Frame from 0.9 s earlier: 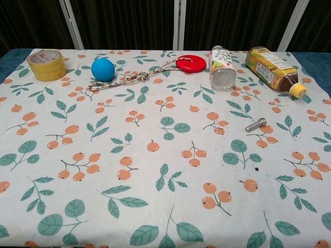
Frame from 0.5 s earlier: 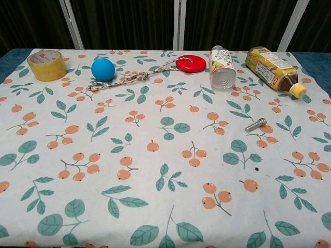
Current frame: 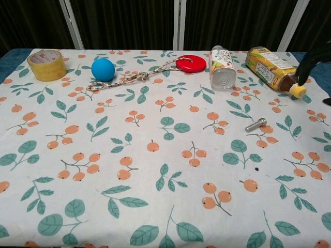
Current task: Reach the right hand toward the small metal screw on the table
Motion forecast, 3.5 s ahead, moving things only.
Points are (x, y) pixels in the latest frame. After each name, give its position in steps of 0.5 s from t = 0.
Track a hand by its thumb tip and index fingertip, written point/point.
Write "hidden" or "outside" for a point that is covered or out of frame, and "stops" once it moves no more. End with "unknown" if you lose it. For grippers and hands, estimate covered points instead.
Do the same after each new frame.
right robot hand: (323, 101)/(300, 85) (266, 119)/(250, 111) (253, 128)/(243, 123) (252, 131)/(247, 127) (253, 126)/(247, 123) (257, 122)/(252, 117) (258, 122)/(252, 116) (258, 121)/(247, 113)

